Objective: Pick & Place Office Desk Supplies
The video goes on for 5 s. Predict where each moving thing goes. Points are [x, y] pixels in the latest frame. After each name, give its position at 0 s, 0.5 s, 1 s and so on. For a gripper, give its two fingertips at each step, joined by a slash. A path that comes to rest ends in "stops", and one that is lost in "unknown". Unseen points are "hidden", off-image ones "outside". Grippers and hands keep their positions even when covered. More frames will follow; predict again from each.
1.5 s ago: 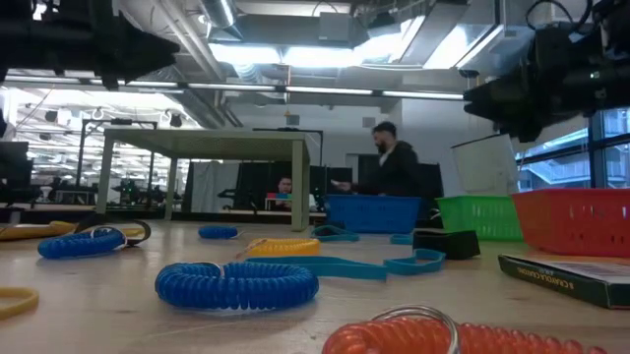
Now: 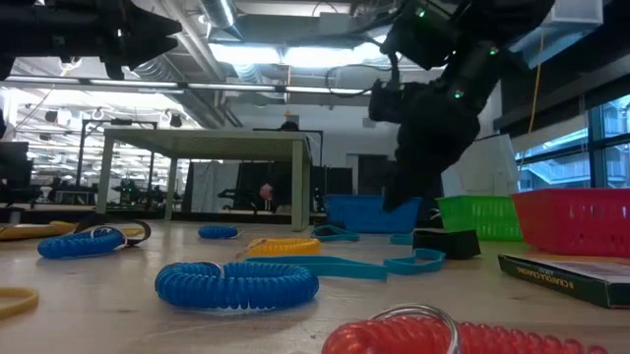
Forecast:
small teal rubber band: [406, 239] [405, 239] [401, 234] [390, 174] [376, 80] [407, 81] [474, 159] [506, 195] hidden hidden hidden
robot's left gripper: [178, 42]/[182, 28] [178, 41]/[182, 29] [172, 27]/[175, 10] [172, 21]/[173, 3] [163, 6]/outside [167, 13]/outside stops
robot's right gripper: [386, 210]/[385, 211] [401, 247]/[399, 244] [400, 248]/[400, 248] [339, 167]/[340, 167] [353, 57]/[354, 57] [376, 70]/[376, 70] [470, 163]/[471, 163] [500, 197]/[501, 197] [480, 190]/[496, 189] [394, 130]/[412, 138] [347, 164]/[360, 167]

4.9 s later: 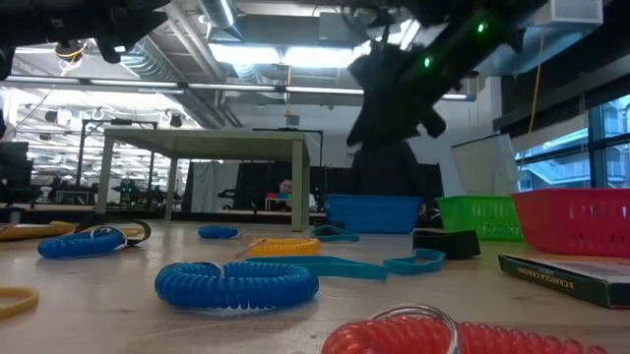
teal rubber band: [336, 234] [334, 235] [331, 235] [324, 232] [324, 231] [329, 231] [330, 232] [328, 226] [312, 185] [298, 103] [301, 47]
robot's right gripper: [348, 147]/[361, 151] [351, 221]/[362, 219] [347, 235]/[357, 232] [321, 212]/[329, 215] [326, 216]/[338, 220] [328, 238]/[340, 239] [337, 243]/[342, 243] [337, 236]/[338, 236] [315, 169]/[315, 169] [303, 79]/[303, 79] [301, 13]/[301, 13]

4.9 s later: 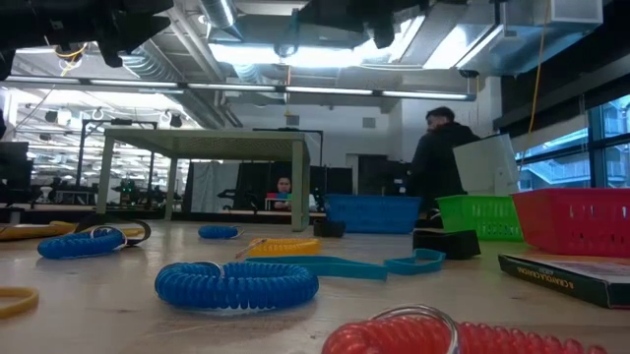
teal rubber band: [287, 37] [357, 84] [427, 130] [490, 173] hidden hidden hidden hidden hidden hidden hidden
small black band: [329, 229] [329, 229] [329, 229] [329, 229] [329, 229] [329, 229] [329, 229] [329, 229] [329, 229] [331, 229] [345, 156]
robot's right gripper: [300, 18]/[300, 18] [317, 40]/[317, 40] [432, 122]/[432, 122] [487, 159]/[487, 159] [494, 173]/[503, 171] [439, 153]/[457, 155] [328, 142]/[338, 147] [320, 199]/[334, 200] [316, 243]/[328, 239] [321, 241]/[322, 241] [309, 147]/[310, 147]

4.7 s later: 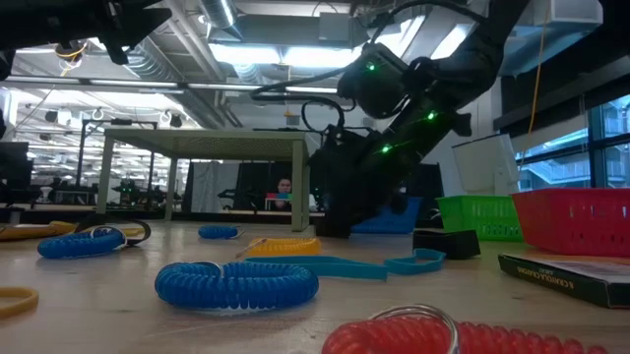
small black band: [333, 229] [353, 107] [370, 21] [367, 81] [470, 156] [492, 190] hidden hidden hidden hidden hidden
robot's right gripper: [321, 234]/[323, 234] [310, 61]/[311, 61] outside [362, 84]/[363, 84] [469, 164]/[470, 164] [482, 185]/[486, 185] [468, 181]/[485, 180] [414, 145]/[427, 156] [399, 153]/[404, 167] [413, 164]/[413, 182] [448, 248]/[439, 251]

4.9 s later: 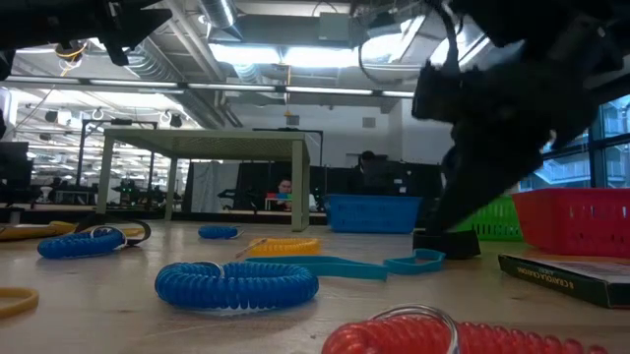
wide black band: [446, 244] [464, 246] [450, 230] [381, 144] [369, 83] [384, 61] [489, 169] hidden hidden hidden hidden
teal rubber band: [415, 262] [416, 260] [412, 253] [393, 263] stops
robot's right gripper: [436, 232]/[431, 236] [448, 264]/[437, 260] [439, 252]/[438, 251] [354, 109]/[354, 109] outside [382, 76]/[383, 76] [493, 184]/[493, 184] [496, 197]/[498, 195] [470, 187]/[484, 181] [392, 147]/[405, 154] [372, 109]/[373, 125]

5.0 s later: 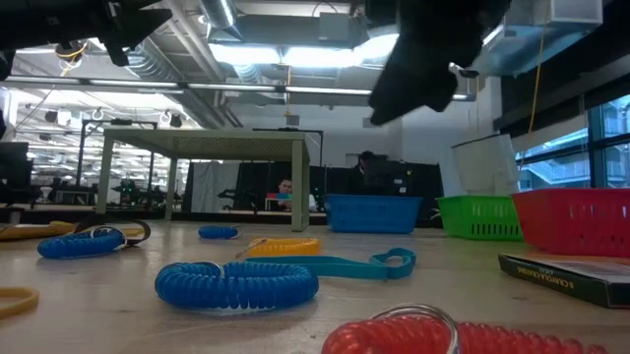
teal rubber band: [393, 263] [393, 263] [393, 264] [382, 235] [330, 117] hidden [415, 77] [467, 161] hidden hidden hidden
robot's left gripper: [172, 11]/outside [172, 11]/outside [172, 11]/outside [172, 12]/outside [172, 12]/outside [169, 7]/outside [165, 0]/outside stops
robot's right gripper: [372, 109]/[373, 125] [391, 231]/[384, 228] [398, 277]/[390, 268] [396, 262]/[395, 262] [343, 66]/[343, 66] outside [400, 39]/[400, 40] [478, 162]/[479, 162] [510, 193]/[512, 192] [499, 186]/[517, 182] [486, 144]/[507, 153]

